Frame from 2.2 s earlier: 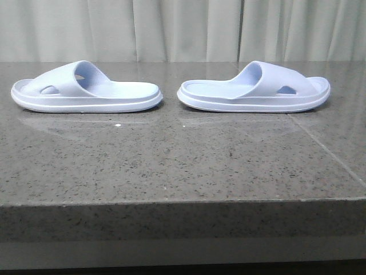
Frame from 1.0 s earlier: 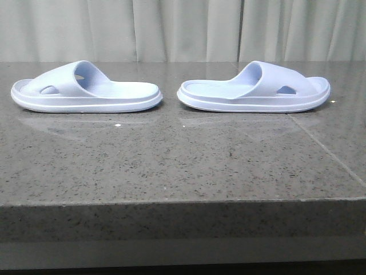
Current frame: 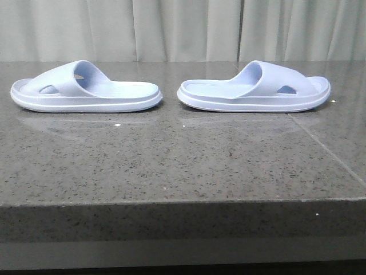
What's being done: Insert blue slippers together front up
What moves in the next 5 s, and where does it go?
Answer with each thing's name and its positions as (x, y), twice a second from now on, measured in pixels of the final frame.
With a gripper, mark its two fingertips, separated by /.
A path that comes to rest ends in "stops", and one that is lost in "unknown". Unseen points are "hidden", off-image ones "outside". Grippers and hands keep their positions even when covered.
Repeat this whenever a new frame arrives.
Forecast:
light blue slipper: (86, 92) (86, 92) (86, 92) (86, 92) (86, 92) (87, 91) (88, 91) (90, 91) (99, 92) (105, 92) (102, 89)
left gripper: outside outside outside outside outside outside outside (42, 79)/(24, 98) (44, 86)/(33, 95) (50, 81)/(39, 89) (48, 75)/(36, 83)

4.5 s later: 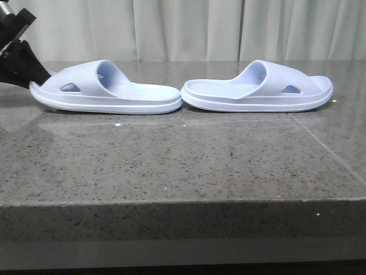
light blue slipper: (105, 92) (102, 89) (99, 86) (96, 83) (95, 84) (94, 84) (94, 84) (94, 84) (94, 84) (94, 84) (102, 83)
light blue slipper: (258, 91) (259, 91) (261, 91) (262, 91) (262, 91) (262, 91) (258, 91) (252, 91) (254, 78) (248, 52) (225, 46)
left gripper: (50, 81)/(39, 89) (48, 75)/(36, 83) (46, 69)/(34, 78) (44, 63)/(31, 72) (43, 64)/(30, 73) (41, 65)/(29, 74) (41, 65)/(29, 74) (41, 65)/(29, 74) (41, 65)/(29, 74) (41, 65)/(29, 74) (51, 63)/(38, 71)
right gripper: outside outside outside (353, 52)/(365, 66) (332, 62)/(352, 80) (311, 73)/(337, 94) (306, 77)/(328, 93) (306, 78)/(321, 89) (308, 56)/(322, 64) (302, 25)/(317, 34) (280, 25)/(294, 34)

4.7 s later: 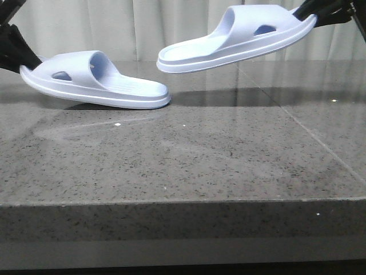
light blue slipper: (94, 84) (107, 83) (119, 81) (132, 80) (134, 81) (135, 82) (137, 84) (142, 88) (145, 91) stops
light blue slipper: (239, 42) (216, 49) (193, 56) (170, 63) (169, 64) (169, 66) (172, 66) (179, 68) (185, 69) stops
left gripper: (41, 65)/(29, 74) (56, 62)/(43, 69) (72, 59)/(58, 65) (87, 56)/(73, 60) (89, 58)/(76, 63) (90, 61)/(77, 65) (91, 61)/(76, 69) (94, 61)/(78, 74) (92, 61)/(70, 81) (66, 42)/(38, 64) (21, 1)/(2, 11)
right gripper: (295, 17)/(309, 26) (271, 30)/(284, 38) (247, 43)/(259, 50) (223, 56)/(234, 61) (221, 57)/(233, 63) (221, 57)/(232, 64) (222, 57)/(235, 66) (229, 55)/(243, 74) (236, 47)/(254, 73) (261, 31)/(281, 51) (309, 0)/(325, 1)

